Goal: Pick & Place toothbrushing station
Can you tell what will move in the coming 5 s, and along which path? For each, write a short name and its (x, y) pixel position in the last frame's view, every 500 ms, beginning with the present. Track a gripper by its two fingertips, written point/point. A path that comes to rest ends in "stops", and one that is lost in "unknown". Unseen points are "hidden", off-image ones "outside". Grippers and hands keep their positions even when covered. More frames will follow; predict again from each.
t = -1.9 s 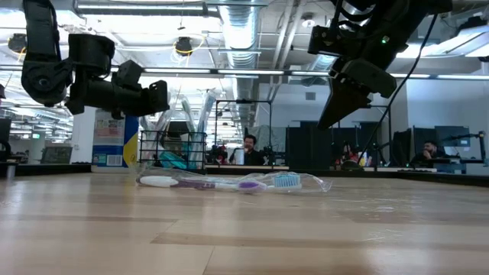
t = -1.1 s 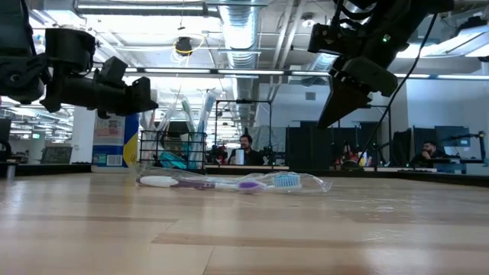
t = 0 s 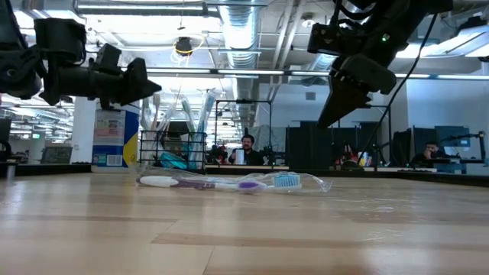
blue toothbrush in clear wrapper: (235, 181) (235, 181) (235, 181) (235, 182) (233, 181) (232, 173) (226, 150) (224, 141) (229, 143) (230, 141) (227, 136)
robot's left gripper: (154, 93)/(161, 89) (153, 55)/(157, 47) (161, 43)/(162, 35) (167, 51)/(167, 43) (167, 48)/(166, 40) (168, 50)/(167, 41) (187, 43)/(183, 33) (217, 66)/(213, 57) (248, 108)/(245, 101) (260, 134)/(259, 130) (258, 138)/(257, 137)
robot's right gripper: (319, 128)/(319, 128) (305, 160)/(305, 160) (313, 163)/(307, 163) (320, 198)/(312, 195) (316, 197)/(313, 196) (310, 175)/(310, 175) (291, 126)/(291, 126) (284, 106)/(284, 106) (292, 108)/(292, 108) stops

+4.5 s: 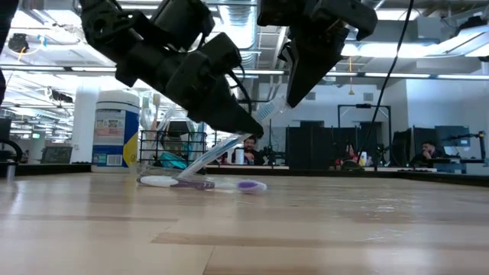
blue toothbrush in clear wrapper: (230, 141) (227, 136) (224, 132) (222, 127) (199, 94) (183, 78) (184, 82) (193, 95) (198, 105) (200, 112) (202, 119)
robot's left gripper: (260, 134)/(259, 130) (258, 138)/(257, 137) (261, 133)/(261, 133) (258, 120)/(258, 120) (232, 62)/(232, 62) (201, 46)/(202, 46) (198, 51)/(198, 51) (204, 67)/(204, 67) (208, 76)/(209, 76) (211, 85)/(211, 84) (212, 90)/(213, 90)
robot's right gripper: (290, 107)/(290, 107) (288, 106)/(288, 106) (288, 106)/(288, 106) (298, 75)/(294, 78) (302, 49)/(299, 54) (308, 55)/(305, 58) (310, 56)/(307, 59) (312, 56)/(308, 59) (316, 52)/(311, 55) stops

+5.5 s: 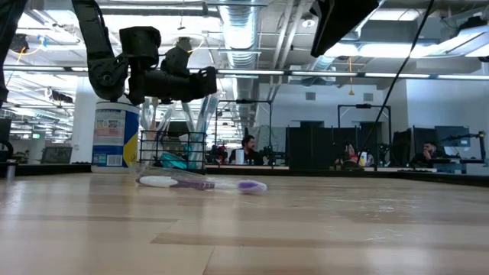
blue toothbrush in clear wrapper: (202, 119) (197, 115) (196, 121) (196, 127) stops
robot's left gripper: (212, 90)/(213, 90) (206, 87)/(207, 86) (201, 99)/(203, 98) (201, 106)/(203, 106) (201, 112)/(203, 112) (202, 112)/(206, 111) (200, 81)/(206, 77) (203, 55)/(207, 50) (207, 47)/(206, 39) (218, 89)/(214, 83) (227, 139)/(222, 138)
robot's right gripper: (319, 54)/(314, 56) (321, 53)/(317, 56) (322, 52)/(317, 55) (322, 52)/(317, 55) (321, 52)/(316, 55) (321, 52)/(316, 55) (320, 52)/(316, 55) (287, 80)/(284, 81) (264, 124)/(262, 123) (263, 125)/(263, 124) (269, 127)/(268, 126)

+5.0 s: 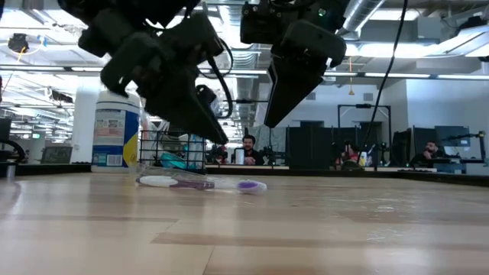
purple toothbrush in clear wrapper: (202, 183) (202, 183) (202, 183) (202, 183) (202, 183) (204, 181) (202, 179) (203, 136) (196, 102) (178, 73) (167, 63)
robot's left gripper: (227, 139)/(222, 138) (228, 167)/(223, 169) (232, 173)/(226, 175) (233, 172)/(228, 174) (235, 176)/(230, 178) (248, 188)/(244, 192) (246, 189)/(245, 190) (256, 128)/(256, 128) (234, 99)/(234, 99) (209, 49)/(210, 48) (189, 40)/(189, 40)

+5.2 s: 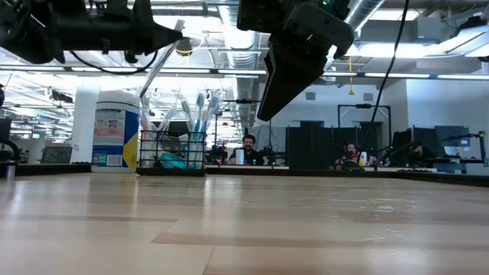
purple toothbrush in clear wrapper: (162, 60) (159, 50) (156, 39) (152, 27) (157, 20) (168, 17) (170, 18) (171, 21) (178, 27) (182, 33) (183, 34)
robot's left gripper: (182, 36)/(182, 35) (178, 30)/(178, 30) (173, 7)/(173, 6) outside outside outside outside outside outside outside outside
robot's right gripper: (263, 120)/(261, 119) (238, 108)/(239, 107) (178, 54)/(184, 57) (164, 23)/(169, 29) (163, 23)/(167, 29) (163, 25)/(168, 31) (165, 28)/(166, 30) (165, 30)/(167, 32) (174, 38)/(175, 40) (179, 44)/(180, 46) (179, 44)/(180, 46)

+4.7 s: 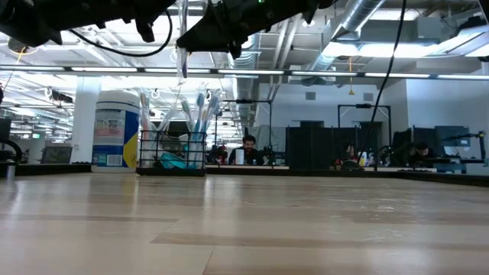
purple toothbrush in clear wrapper: (183, 34) (183, 34) (182, 34) (182, 34) (176, 47) (177, 47) (177, 47) (177, 43) (166, 56) (151, 73) (140, 89)
robot's left gripper: outside outside outside outside outside (191, 5)/outside (191, 3)/outside outside (181, 10)/(181, 9) (158, 39)/(158, 39) (148, 54)/(148, 54)
robot's right gripper: (179, 45)/(180, 46) (179, 44)/(180, 46) (179, 45)/(180, 47) (179, 44)/(180, 45) (174, 60)/(175, 62) (174, 61)/(175, 62) (174, 60)/(175, 62) (176, 64)/(180, 70) (198, 94)/(204, 99) (195, 91)/(199, 95) (194, 90)/(197, 93)

